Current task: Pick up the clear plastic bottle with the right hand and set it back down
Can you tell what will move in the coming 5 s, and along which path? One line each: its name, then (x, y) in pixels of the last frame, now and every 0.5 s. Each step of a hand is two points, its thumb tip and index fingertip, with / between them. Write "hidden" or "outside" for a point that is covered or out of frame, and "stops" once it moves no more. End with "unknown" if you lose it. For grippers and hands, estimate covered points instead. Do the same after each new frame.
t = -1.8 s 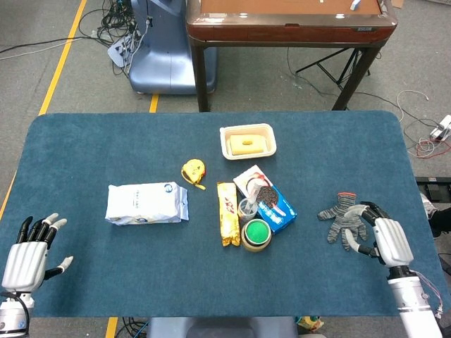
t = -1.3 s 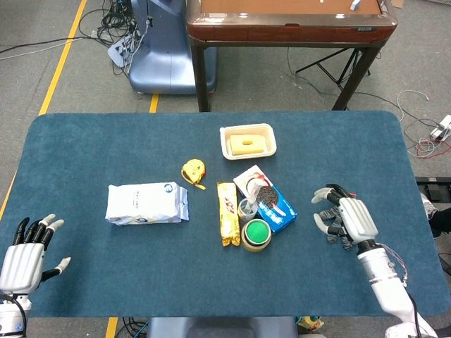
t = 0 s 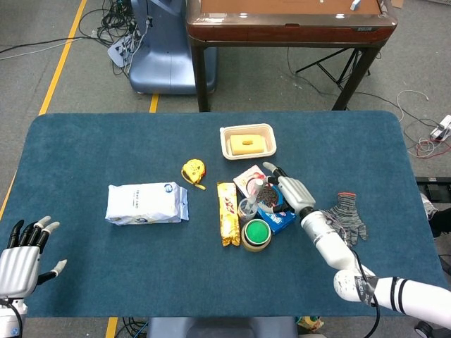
clear plastic tube bottle with white cap: (252, 196) (252, 196) (252, 196) (251, 195) (257, 188) (279, 181) (292, 183) (288, 189) stops
right robot hand: (258, 204)/(259, 185) (253, 202)/(254, 184) (251, 201)/(253, 183) (249, 198)/(251, 182) (257, 190)/(258, 178) (281, 183)/(282, 172) (293, 186)/(295, 174) (290, 192)/(291, 180) stops

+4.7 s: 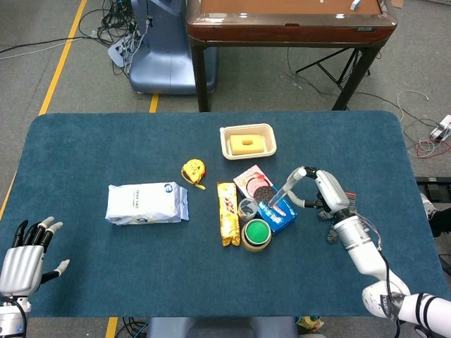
clear plastic tube bottle with white cap: (286, 189) (290, 186) (292, 186) (285, 189) (290, 185) (270, 188) (256, 190) (248, 195) (245, 203) (246, 207) (246, 208)
right robot hand: (288, 191)/(289, 180) (290, 189)/(292, 176) (293, 189)/(295, 177) (288, 192)/(288, 181) (291, 189)/(291, 177) (272, 191)/(271, 180) (258, 192)/(256, 181) (250, 199)/(248, 185) (247, 209)/(247, 192) (255, 211)/(255, 192) (292, 212)/(293, 192)

